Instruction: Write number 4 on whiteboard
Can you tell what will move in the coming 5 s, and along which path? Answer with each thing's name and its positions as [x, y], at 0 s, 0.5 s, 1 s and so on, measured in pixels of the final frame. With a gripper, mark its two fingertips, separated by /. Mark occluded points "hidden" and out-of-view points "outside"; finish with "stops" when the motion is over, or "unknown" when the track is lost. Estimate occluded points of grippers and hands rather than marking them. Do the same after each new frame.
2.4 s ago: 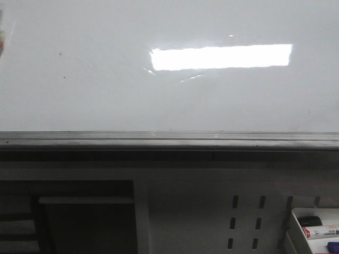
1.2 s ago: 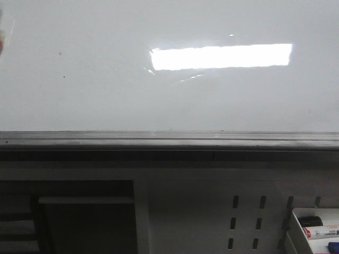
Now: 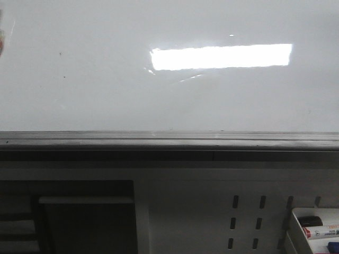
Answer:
black marker wrapped in tape: [1, 40] [1, 40] [1, 40] [1, 40] [1, 40] [1, 40] [1, 39] [23, 16] [81, 7] [153, 15] [158, 17]
robot's left gripper: outside outside outside outside outside outside/[2, 46] outside outside [74, 0]/[75, 1] [142, 21]/[144, 23] [142, 22]/[143, 24]

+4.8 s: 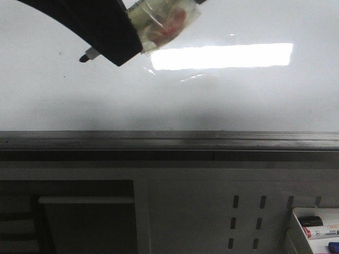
black marker wrapped in tape: [158, 17] [158, 17] [158, 17] [201, 8] [248, 6] [248, 12] [196, 36] [195, 42] [209, 49] [198, 45] [194, 23]
robot's left gripper: [142, 22]/[143, 24] [142, 22]/[143, 24] [142, 22]/[143, 24] [120, 1]/[128, 7] outside outside outside outside outside outside [136, 10]/[144, 20]
robot's right gripper: outside outside outside outside outside outside [210, 14]/[216, 15] [235, 36]/[240, 37] [224, 12]/[229, 14] [216, 6]/[219, 9] outside

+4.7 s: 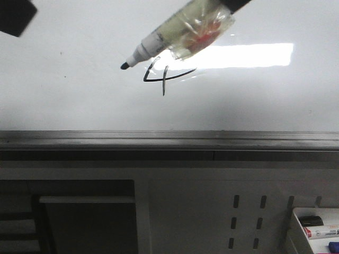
black marker wrapped in tape: [194, 22] [194, 24] [187, 25] [179, 26] [119, 4] hidden [2, 33] stops
robot's left gripper: outside [160, 31]/[169, 42] [169, 36]/[172, 40] [170, 38]/[171, 39] [103, 9]/[106, 12] outside outside outside/[5, 60] outside outside outside

